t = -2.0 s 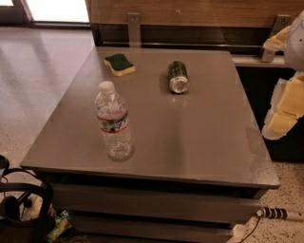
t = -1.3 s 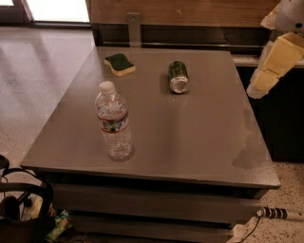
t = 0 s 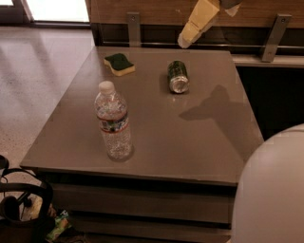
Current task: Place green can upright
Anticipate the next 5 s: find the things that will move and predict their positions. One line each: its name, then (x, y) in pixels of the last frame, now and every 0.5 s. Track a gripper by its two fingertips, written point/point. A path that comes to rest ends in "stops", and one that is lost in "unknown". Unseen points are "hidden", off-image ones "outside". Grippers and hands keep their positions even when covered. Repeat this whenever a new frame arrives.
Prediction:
robot gripper: (182, 45)/(232, 16) (173, 51)/(227, 34) (163, 56)/(222, 52) (158, 55)/(218, 52) (150, 54)/(211, 53) (145, 59)/(208, 57) (145, 63)/(207, 60) (147, 66)/(208, 63) (148, 66)/(209, 65) (150, 66)/(209, 67) (149, 68)/(206, 71)

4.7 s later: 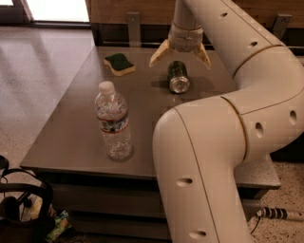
green can: (178, 77) (178, 77) (176, 77) (174, 76) (173, 75) (176, 72) (182, 64) (192, 55) (200, 44) (207, 34) (211, 25)
robot gripper: (151, 66)/(209, 68) (152, 71)/(202, 72) (161, 80)/(188, 77) (162, 79)/(185, 76) (162, 78)/(185, 75) (164, 75)/(187, 73) (171, 65)/(194, 64) (179, 53)/(204, 53) (186, 42)/(211, 41) (192, 32)/(215, 29) (196, 24)/(215, 20)

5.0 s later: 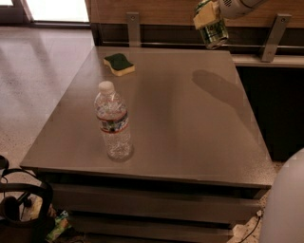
green can: (211, 25) (209, 21) (204, 20) (199, 26) (197, 27) (194, 30) (193, 37) (193, 46) (191, 52) (190, 59) (190, 65)
robot gripper: (196, 24)/(215, 20) (193, 20)/(211, 15) (190, 22)/(205, 15) (186, 29)/(200, 19) (184, 30)/(197, 20) (182, 33)/(194, 23) (181, 39)/(194, 28) (182, 48)/(195, 37) (181, 54)/(194, 44) (181, 61)/(194, 50) (181, 67)/(194, 56)

